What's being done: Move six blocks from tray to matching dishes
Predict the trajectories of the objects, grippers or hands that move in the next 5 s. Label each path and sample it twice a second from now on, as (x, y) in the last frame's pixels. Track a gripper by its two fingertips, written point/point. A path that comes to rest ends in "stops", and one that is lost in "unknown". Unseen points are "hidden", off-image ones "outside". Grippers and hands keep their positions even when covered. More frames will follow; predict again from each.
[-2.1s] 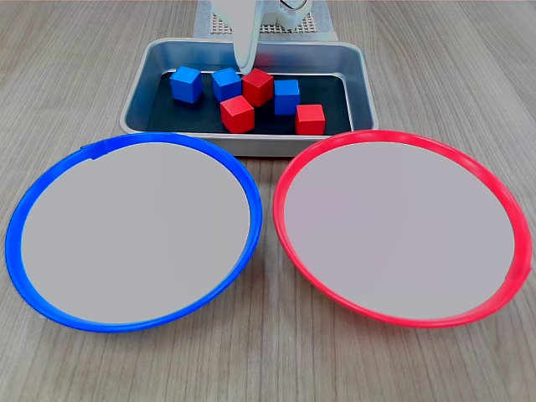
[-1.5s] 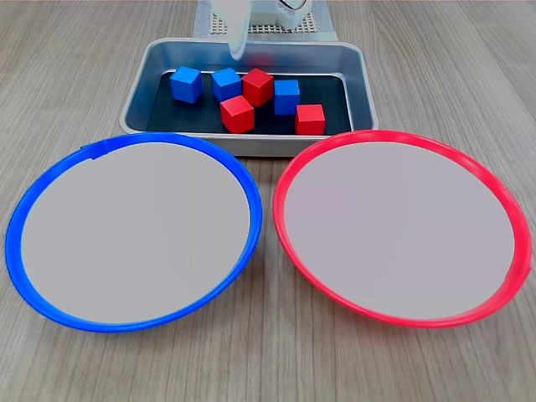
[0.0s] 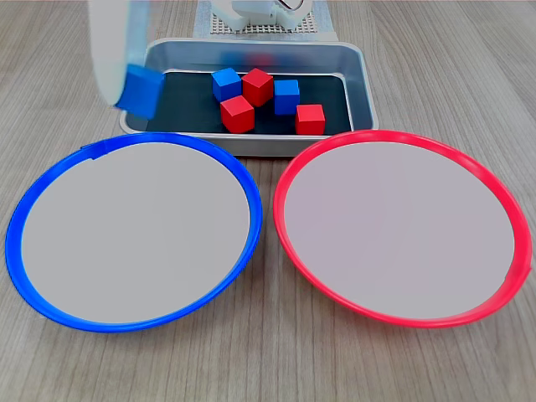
blue block: (140, 91) (134, 261) (142, 254) (142, 254) (139, 255) (135, 256) stops
blue block: (227, 85) (227, 85) (227, 85) (227, 85) (210, 148) (192, 215) (182, 255) stops
red block: (237, 115) (237, 115) (237, 115) (237, 115) (237, 115) (237, 115) (237, 115) (244, 109) (303, 114) (399, 213) (423, 240)
white robot gripper: (112, 103)/(134, 82) (136, 165)/(143, 146) (193, 70)/(186, 56) (233, 97)/(208, 75) (216, 86)/(196, 70) (196, 74)/(182, 62) (210, 88)/(191, 73) (259, 120)/(224, 93) (317, 129)/(288, 100) (309, 103)/(290, 85) (262, 62)/(244, 51)

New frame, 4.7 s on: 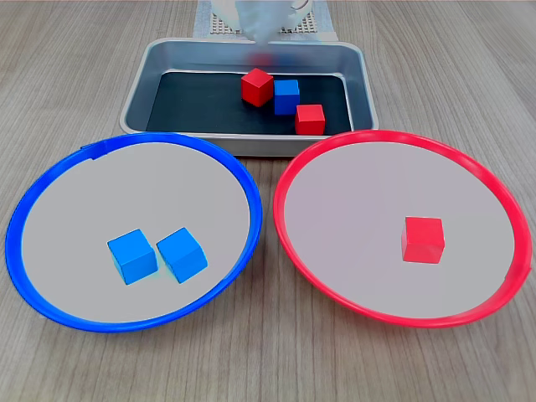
red block: (257, 87) (259, 88) (263, 85) (279, 70) (319, 96) (372, 211) (372, 238) stops
red block: (310, 120) (310, 120) (310, 120) (310, 120) (310, 120) (310, 120) (310, 120) (310, 120) (310, 120) (307, 118) (350, 136)
blue block: (286, 97) (286, 97) (288, 97) (294, 96) (300, 95) stops
white robot gripper: (262, 45)/(252, 39) (262, 73)/(239, 59) (267, 94)/(233, 74) (290, 84)/(259, 62) (336, 115)/(304, 88) (334, 119)/(313, 102) (308, 96)/(281, 83) (315, 124)/(281, 98) (320, 136)/(290, 106) (318, 135)/(300, 106) (362, 153)/(347, 121)

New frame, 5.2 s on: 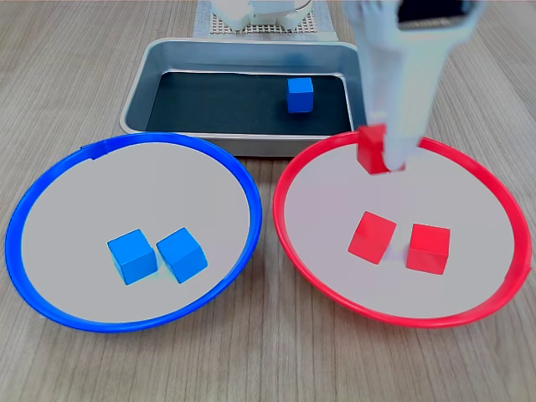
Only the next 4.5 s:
red block: (380, 149) (385, 214) stops
blue block: (300, 95) (300, 95) (300, 95) (300, 95) (289, 78) (224, 121) (155, 218) (151, 226) stops
white robot gripper: (394, 168)/(376, 134) (335, 110)/(325, 98) (274, 96)/(273, 83) (282, 106)/(285, 82) (276, 96)/(281, 75) (202, 136)/(215, 113) (154, 185)/(169, 162) (224, 89)/(231, 83) (247, 60)/(250, 61) (240, 71)/(244, 74)

